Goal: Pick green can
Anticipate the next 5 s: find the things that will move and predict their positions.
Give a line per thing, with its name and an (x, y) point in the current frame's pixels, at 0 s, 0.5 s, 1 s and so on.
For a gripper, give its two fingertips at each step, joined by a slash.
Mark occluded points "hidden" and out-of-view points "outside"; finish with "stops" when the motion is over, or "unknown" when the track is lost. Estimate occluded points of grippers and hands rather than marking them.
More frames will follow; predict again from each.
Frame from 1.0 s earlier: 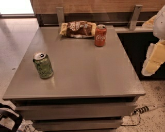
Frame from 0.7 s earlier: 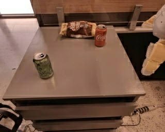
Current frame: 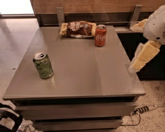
robot gripper: (131, 71)/(131, 28) (113, 72)/(118, 31) (94, 73)/(105, 33) (85, 73)/(97, 32) (75, 73)/(87, 35) (65, 75)/(78, 40) (56, 77)/(70, 44) (49, 78)/(61, 46) (42, 79)/(53, 48) (39, 78)/(49, 49) (37, 74)/(45, 52)

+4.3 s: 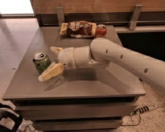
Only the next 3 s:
green can: (43, 65) (43, 65) (43, 65) (43, 65) (42, 65) (40, 61) (36, 52)
robot gripper: (39, 79)/(51, 48) (38, 75)/(47, 51) (36, 71)/(43, 55) (34, 69)/(40, 57) (33, 69)/(39, 57) (31, 65)/(36, 53) (27, 58)/(32, 44)

